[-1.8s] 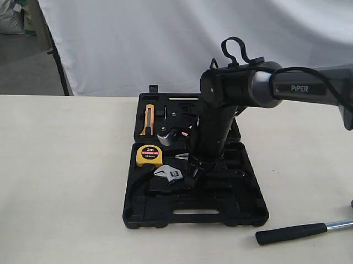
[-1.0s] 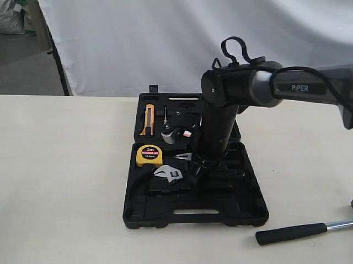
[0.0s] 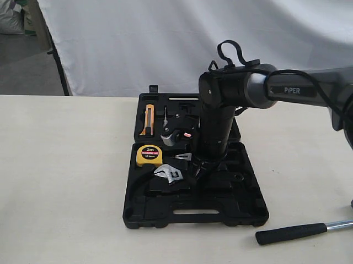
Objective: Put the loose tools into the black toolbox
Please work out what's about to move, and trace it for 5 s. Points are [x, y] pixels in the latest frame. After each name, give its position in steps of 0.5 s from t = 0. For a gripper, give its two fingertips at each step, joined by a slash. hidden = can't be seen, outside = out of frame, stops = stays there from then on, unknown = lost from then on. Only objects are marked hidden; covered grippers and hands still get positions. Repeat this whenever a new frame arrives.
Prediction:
claw hammer with black handle: [317, 228] [317, 228] [317, 228] [317, 228] [317, 228] [317, 228] [317, 228] [320, 227] [326, 225] [331, 223] [321, 216]
robot's right gripper: [208, 182]/[208, 182] [207, 181]/[207, 181] [209, 175]/[209, 175] [231, 167]/[231, 167] [303, 190]/[303, 190] [297, 190]/[301, 191] [334, 195]/outside [344, 212]/outside [331, 218]/outside [345, 215]/outside [295, 188]/[303, 187]

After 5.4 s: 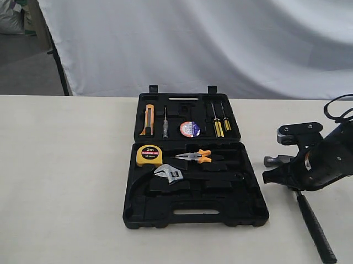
claw hammer with black handle: [304, 206] [302, 204] [322, 203] [287, 178] [246, 162] [218, 171] [202, 179] [199, 188] [191, 189] [193, 191] [194, 191]
robot's right gripper: [291, 186]/[299, 185] [272, 177]/[296, 176] [297, 174]/[305, 174] [285, 124]/[293, 123] [199, 138]/[204, 131] [179, 149]/[183, 141] [151, 185]/[153, 176] [161, 193]/[162, 185] [153, 192]/[154, 184] [159, 193]/[160, 185] [157, 194]/[158, 186]

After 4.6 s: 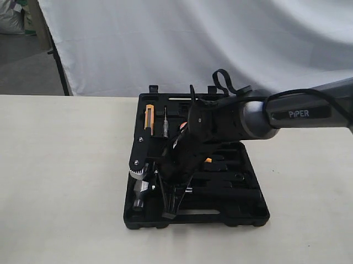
claw hammer with black handle: [194, 191] [194, 191] [191, 189] [190, 190] [190, 190] [188, 192] [185, 195] stops
robot's right gripper: [159, 194]/[160, 186] [157, 193]/[158, 186] [153, 190]/[158, 174] [146, 178]/[156, 149] [152, 176]/[153, 176] [139, 198]/[139, 198] [143, 176]/[143, 176] [170, 190]/[170, 190] [168, 164]/[168, 164] [178, 199]/[178, 199] [175, 184]/[175, 184]

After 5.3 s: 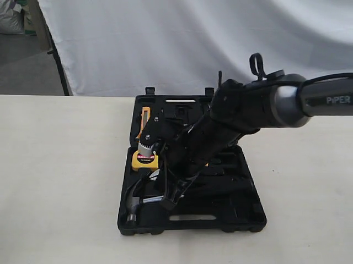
robot's right gripper: [159, 187]/[159, 187] [158, 202]/[158, 202] [167, 207]/[167, 207] [184, 196]/[184, 196] [183, 172]/[183, 172] [182, 186]/[182, 186] [194, 165]/[194, 165] [209, 97]/[209, 97] [245, 45]/[245, 45] [297, 73]/[297, 73] outside

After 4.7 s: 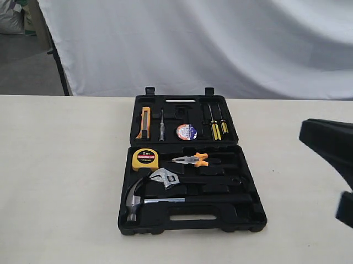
robot's right gripper: [312, 124]/[312, 124] outside [337, 211]/[337, 211] [350, 202]/[350, 202] outside outside stops

